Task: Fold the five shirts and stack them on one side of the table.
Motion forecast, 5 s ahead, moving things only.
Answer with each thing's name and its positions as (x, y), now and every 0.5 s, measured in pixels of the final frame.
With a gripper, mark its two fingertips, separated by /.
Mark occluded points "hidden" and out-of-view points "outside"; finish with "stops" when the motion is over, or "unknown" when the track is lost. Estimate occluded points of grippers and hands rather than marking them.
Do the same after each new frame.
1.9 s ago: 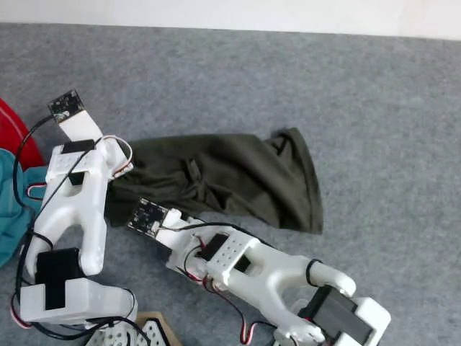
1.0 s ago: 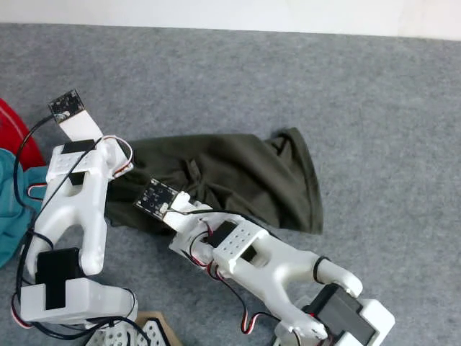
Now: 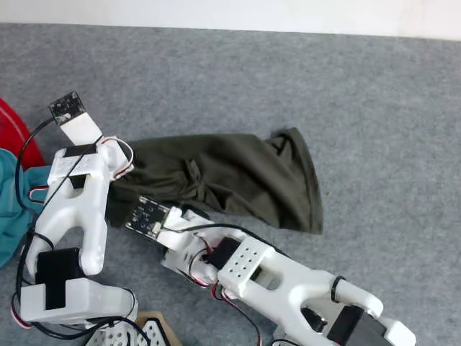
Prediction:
left gripper: (118, 167)/(114, 170) (118, 167)/(114, 170) (118, 167)/(114, 170) (106, 166)/(102, 169) (106, 166)/(102, 169) (106, 166)/(102, 169) (106, 166)/(102, 170) (106, 167)/(102, 170) (106, 167)/(102, 170) (101, 167)/(97, 170) (92, 167)/(89, 171)
right gripper: (183, 213)/(169, 239) (184, 215)/(171, 239) (179, 221)/(176, 227) (181, 201)/(176, 207) (197, 163)/(191, 167) (194, 151)/(188, 155) (208, 149)/(195, 159) (202, 188)/(188, 205) (181, 213)/(169, 232) (169, 205)/(160, 220) (164, 194)/(158, 201)

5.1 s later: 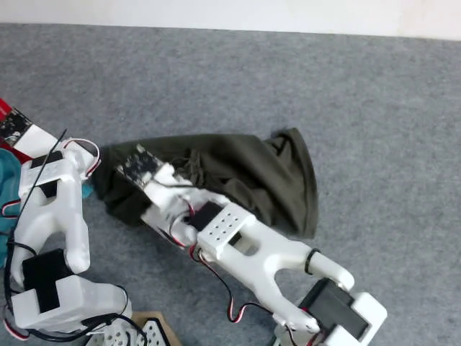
left gripper: (91, 167)/(87, 171) (91, 167)/(87, 171) (91, 167)/(87, 171) (92, 164)/(87, 169) (113, 177)/(106, 180) (119, 180)/(111, 182) (122, 180)/(110, 185) (133, 178)/(112, 188) (149, 160)/(126, 170) (146, 156)/(124, 166) (139, 156)/(126, 162)
right gripper: (163, 192)/(158, 197) (151, 147)/(145, 152) (153, 139)/(145, 148) (179, 159)/(164, 174) (181, 166)/(165, 181) (188, 160)/(171, 175) (214, 156)/(196, 169) (251, 157)/(230, 167) (264, 162)/(242, 169) (243, 161)/(221, 169) (255, 161)/(233, 167)

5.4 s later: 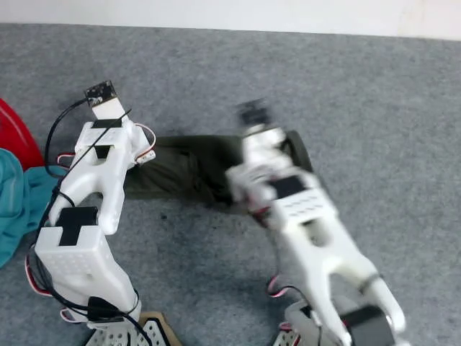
dark olive green shirt: (218, 177) (218, 177) (218, 177) (218, 177) (220, 177) (207, 172) (159, 167) (138, 167) (137, 171) stops
left gripper: (133, 156)/(128, 159) (133, 156)/(128, 159) (133, 156)/(128, 159) (135, 153)/(125, 159) (138, 146)/(118, 157) (77, 159)/(61, 173) (49, 181)/(35, 197) (45, 192)/(32, 208) (51, 190)/(37, 206) (58, 185)/(44, 201) (67, 175)/(54, 191)
right gripper: (264, 160)/(243, 166) (316, 153)/(294, 153) (313, 155)/(296, 154) (308, 155)/(300, 155) (313, 158)/(307, 157) (293, 138)/(287, 138) (187, 130)/(181, 133) (105, 152)/(100, 157) (143, 135)/(133, 145) (164, 130)/(151, 143) (161, 145)/(148, 158)

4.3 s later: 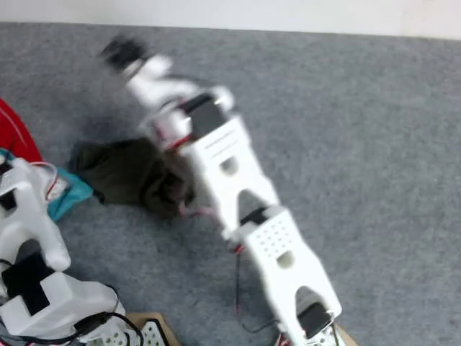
dark olive green shirt: (137, 174) (137, 173) (138, 172) (138, 172) (137, 181) (136, 188) (135, 193) stops
left gripper: (54, 189)/(40, 205) (64, 179)/(50, 195) (73, 169)/(60, 185) (83, 159)/(71, 175) (81, 160)/(71, 174) (66, 150)/(58, 161) (55, 140)/(42, 154) (77, 157)/(60, 168) (98, 175)/(78, 183) (106, 190)/(87, 198) (106, 206)/(90, 212)
right gripper: (166, 124)/(152, 137) (163, 139)/(149, 152) (159, 154)/(146, 167) (156, 169)/(143, 182) (119, 210)/(114, 217) (153, 180)/(141, 191) (195, 143)/(176, 153) (196, 146)/(177, 156) stops

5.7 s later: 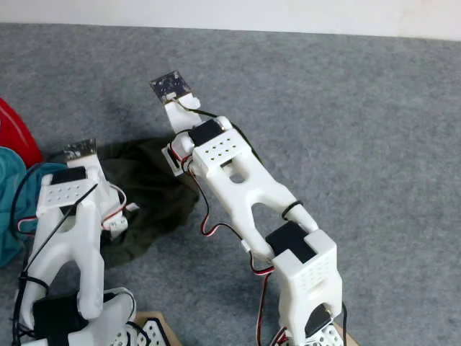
dark olive green shirt: (133, 195) (133, 195) (134, 195) (135, 196) (135, 196) (135, 196) (135, 196) (175, 185) (277, 187) (403, 204) (443, 263)
left gripper: (104, 228)/(91, 232) (111, 224)/(94, 228) (115, 228)/(100, 231) (116, 237)/(108, 238) (117, 237)/(110, 237) (118, 236)/(111, 237) (121, 236)/(108, 236) (117, 222)/(99, 225) (113, 212)/(94, 218) stops
right gripper: (196, 149)/(177, 158) (196, 149)/(177, 158) (196, 149)/(177, 158) (195, 151)/(177, 160) (192, 161)/(174, 172) (184, 177)/(167, 189) (174, 189)/(164, 197) (213, 180)/(207, 183) (314, 194)/(309, 193) (434, 231)/(432, 226) (456, 296)/(456, 289)

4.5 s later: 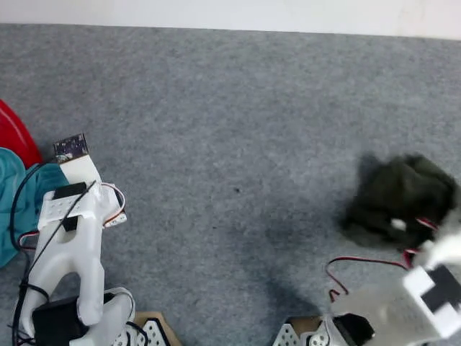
dark olive green shirt: (403, 204) (443, 263) (441, 265) (440, 266) (439, 269) (439, 273) (439, 278) stops
right gripper: (434, 231)/(432, 226) (456, 296)/(456, 289) (455, 285)/(452, 274) (454, 275)/(448, 260) (455, 262)/(447, 246) (456, 249)/(447, 232) (457, 235)/(447, 218) (444, 236)/(430, 220) (425, 241)/(408, 226) (430, 246)/(414, 231) (434, 252)/(419, 236)

